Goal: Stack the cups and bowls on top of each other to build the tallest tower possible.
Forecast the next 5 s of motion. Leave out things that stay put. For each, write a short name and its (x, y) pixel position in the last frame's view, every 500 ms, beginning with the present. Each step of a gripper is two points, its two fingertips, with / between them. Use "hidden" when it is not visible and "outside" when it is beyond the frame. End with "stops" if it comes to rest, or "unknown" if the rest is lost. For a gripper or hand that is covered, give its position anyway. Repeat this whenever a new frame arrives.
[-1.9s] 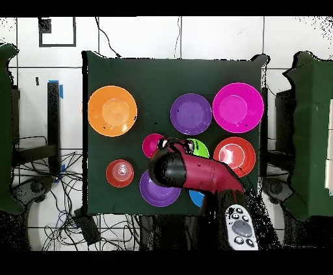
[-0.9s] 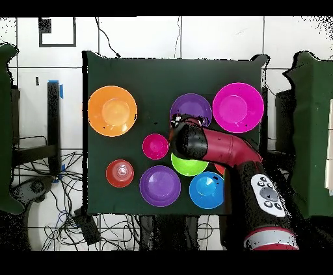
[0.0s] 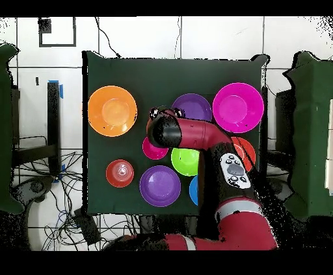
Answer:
purple bowl: (191, 114) (191, 114) (191, 114) (191, 114) (191, 114) (189, 114) (191, 114) (193, 116) (195, 123) (196, 131) (197, 140)
gripper: (161, 108)/(172, 109) (155, 113)/(165, 113) (158, 113)/(168, 113) (163, 110)/(174, 111) (165, 111)/(174, 111) (164, 116)/(172, 116) (171, 116)/(171, 116) (174, 116)/(174, 116) (176, 118)/(176, 118) (177, 125)/(177, 125) (176, 138)/(176, 138)

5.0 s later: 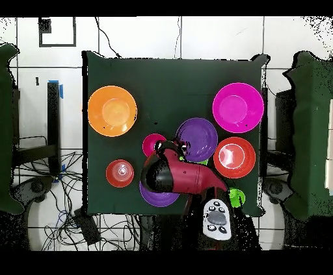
purple bowl: (197, 140) (195, 148) (190, 154) (188, 157) stops
gripper: (176, 138)/(176, 138) (175, 143)/(175, 143) (172, 145)/(172, 145) (166, 147)/(176, 149) (166, 144)/(177, 146) (163, 140)/(173, 143) (149, 137)/(159, 142) (132, 131)/(142, 136) (131, 125)/(141, 130) (131, 118)/(140, 123) (126, 112)/(136, 117)

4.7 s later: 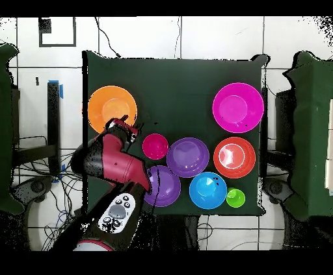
gripper: (129, 116)/(138, 121) (127, 110)/(137, 116) (135, 110)/(144, 116) (137, 111)/(146, 117) (136, 110)/(145, 115) (138, 110)/(147, 115) (139, 110)/(147, 116) (138, 110)/(147, 116) (134, 110)/(143, 116) stops

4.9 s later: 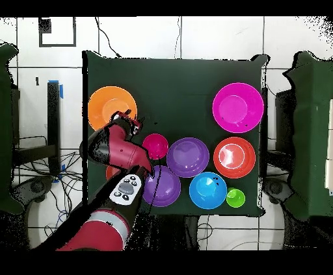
large orange bowl: (112, 112) (112, 112) (112, 112) (112, 112) (112, 109) (113, 107) (112, 106) (112, 107) (124, 108) (149, 110) (168, 116)
gripper: (132, 110)/(140, 116) (132, 111)/(140, 117) (133, 113)/(141, 118) (132, 113)/(141, 118) (135, 115)/(137, 116) (136, 115)/(136, 115) (135, 115)/(135, 115) (129, 114)/(129, 114) (132, 115)/(132, 115) (155, 114)/(155, 114) (174, 121)/(174, 121)

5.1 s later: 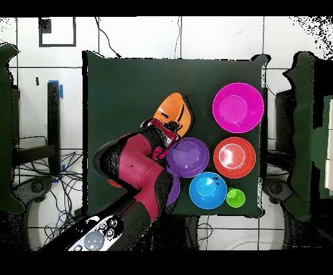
large orange bowl: (172, 117) (193, 119) (206, 118) (208, 114) (208, 107) (204, 103) (201, 102) (203, 92) (197, 87) (191, 86) (187, 81)
gripper: (179, 123)/(179, 123) (206, 127)/(206, 127) (221, 124)/(221, 124) (219, 116)/(219, 116) (217, 109)/(217, 109) (215, 106)/(215, 106) (210, 103)/(210, 103) (209, 91)/(209, 91) (206, 87)/(206, 87) (196, 87)/(196, 87) (193, 82)/(193, 82)

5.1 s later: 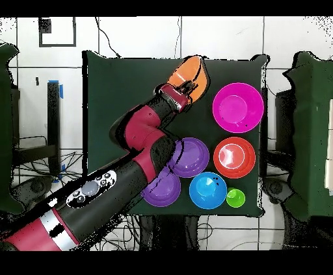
large orange bowl: (187, 80) (186, 82) (186, 83) (188, 84) (186, 86) (184, 91) (182, 93) (181, 92) (181, 92) (178, 90) (172, 90)
gripper: (192, 82)/(192, 82) (191, 82)/(191, 82) (190, 84)/(190, 84) (192, 85)/(192, 85) (192, 87)/(192, 87) (187, 92)/(187, 92) (188, 95)/(188, 95) (188, 94)/(188, 94) (187, 93)/(187, 93) (184, 93)/(184, 93) (175, 97)/(175, 97)

